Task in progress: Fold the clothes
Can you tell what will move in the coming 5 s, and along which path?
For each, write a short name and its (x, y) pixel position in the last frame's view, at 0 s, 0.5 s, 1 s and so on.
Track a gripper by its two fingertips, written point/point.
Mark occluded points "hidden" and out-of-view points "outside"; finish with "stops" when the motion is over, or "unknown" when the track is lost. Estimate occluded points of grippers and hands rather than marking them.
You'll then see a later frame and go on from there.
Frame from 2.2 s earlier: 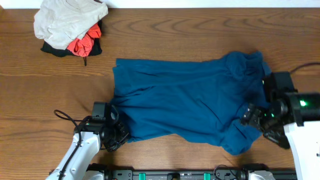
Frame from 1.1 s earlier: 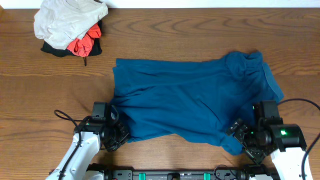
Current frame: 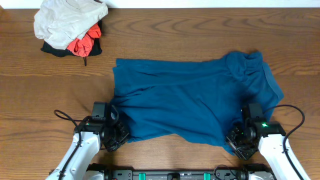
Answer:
blue t-shirt: (196, 100) (196, 98) (193, 90) (193, 82) (190, 89) (190, 87) (195, 82) (195, 83) (163, 90) (132, 96) (132, 96)
robot's left gripper: (132, 132)/(132, 132) (131, 134)/(131, 133) (125, 112)/(125, 112) (112, 77)/(112, 76) (90, 61)/(91, 61) (84, 60)/(85, 60) (79, 58)/(80, 58) (85, 56)/(86, 55) (84, 45)/(85, 44) (87, 42)/(87, 42) (86, 42)/(87, 42)
robot's right gripper: (228, 144)/(233, 150) (233, 136)/(233, 136) (250, 112)/(250, 112) (271, 88)/(271, 88) (293, 70)/(293, 70) (306, 62)/(306, 62) outside outside outside (254, 63)/(263, 66) (197, 97)/(210, 99)

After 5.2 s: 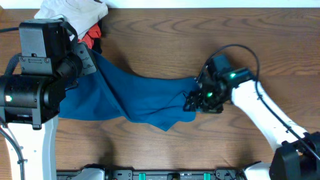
blue t-shirt: (132, 96) (132, 96) (132, 96) (132, 96) (132, 94) (152, 88) (184, 87) (204, 63) (209, 27) (206, 13) (204, 17)
robot's left gripper: (86, 42)/(87, 42) (86, 42)/(87, 42) (86, 42)/(87, 42) (87, 42)/(87, 42) (88, 42)/(88, 42) (99, 41)/(100, 41) (118, 45)/(119, 45) outside outside outside outside
robot's right gripper: (185, 109)/(202, 111) (184, 117)/(202, 118) (182, 115)/(200, 112) (181, 119)/(189, 117) (195, 102)/(195, 102) (238, 57)/(238, 57) (284, 47)/(284, 47) outside outside outside outside

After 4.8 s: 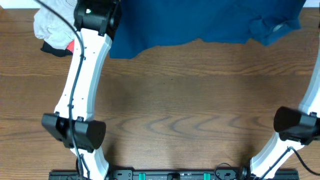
blue t-shirt: (204, 16) (205, 18) (206, 30) (206, 35) (205, 8) (198, 31) (191, 55) (185, 76) (186, 82) (184, 85) (185, 90)
robot's left gripper: outside outside outside outside outside (113, 42)/(113, 42) (121, 80)/(122, 80) (118, 103)/(119, 103) (125, 120)/(126, 120) (138, 138)/(138, 139) (117, 131)/(118, 131)
robot's right gripper: outside outside outside outside outside (293, 40)/(293, 40) (279, 66)/(279, 66) (260, 102)/(261, 102) (251, 125)/(251, 125) (259, 126)/(259, 126) (267, 126)/(268, 126)

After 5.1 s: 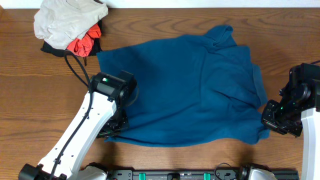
robot's left gripper: (115, 131)/(115, 131) (117, 117)/(118, 117) stops
robot's right gripper: (268, 126)/(269, 126) (273, 113)/(274, 114) (262, 121)/(272, 127) (246, 130)/(255, 137) (243, 132)/(251, 139) (255, 135)/(255, 135) (252, 124)/(265, 133) (245, 129)/(257, 137) (248, 135)/(252, 137) (246, 129)/(266, 146) (238, 132)/(257, 148)

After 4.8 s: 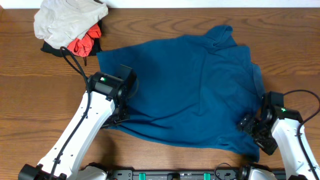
blue t-shirt: (187, 94) (187, 94) (187, 93) (186, 89) (186, 82) (186, 78) stops
robot's left gripper: (115, 118)/(116, 117) (115, 117)/(116, 117) (116, 117)/(117, 117) (118, 111)/(119, 111) (116, 95)/(117, 95) (114, 93)/(114, 93) (117, 90)/(118, 90) (111, 85)/(123, 82) (99, 83)/(125, 77) (99, 93)/(123, 84) (93, 94)/(117, 83)
robot's right gripper: (242, 131)/(263, 148) (235, 139)/(248, 151) (234, 147)/(234, 147) (235, 122)/(235, 122) (243, 109)/(243, 109) (251, 103)/(252, 104) (253, 92)/(255, 94) (252, 84)/(267, 96) (229, 72)/(252, 80) (191, 105)/(214, 97) (196, 113)/(213, 98)

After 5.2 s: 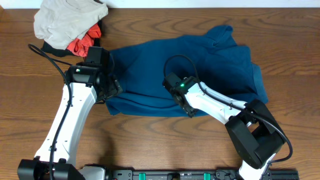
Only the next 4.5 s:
robot's left gripper: (93, 94)/(117, 83) (93, 94)/(117, 83) (98, 94)/(122, 85) (129, 95)/(152, 91) (135, 97)/(155, 89) (129, 98)/(147, 88) (121, 87)/(140, 78) (102, 85)/(122, 78) (112, 98)/(134, 91) (127, 101)/(147, 96)
robot's right gripper: (196, 108)/(211, 95) (198, 94)/(207, 87) (202, 84)/(213, 78) (196, 81)/(215, 72) (215, 60)/(241, 60) (216, 61)/(242, 64) (216, 62)/(242, 65) (218, 62)/(246, 65) (217, 90)/(244, 95) (217, 108)/(240, 122)

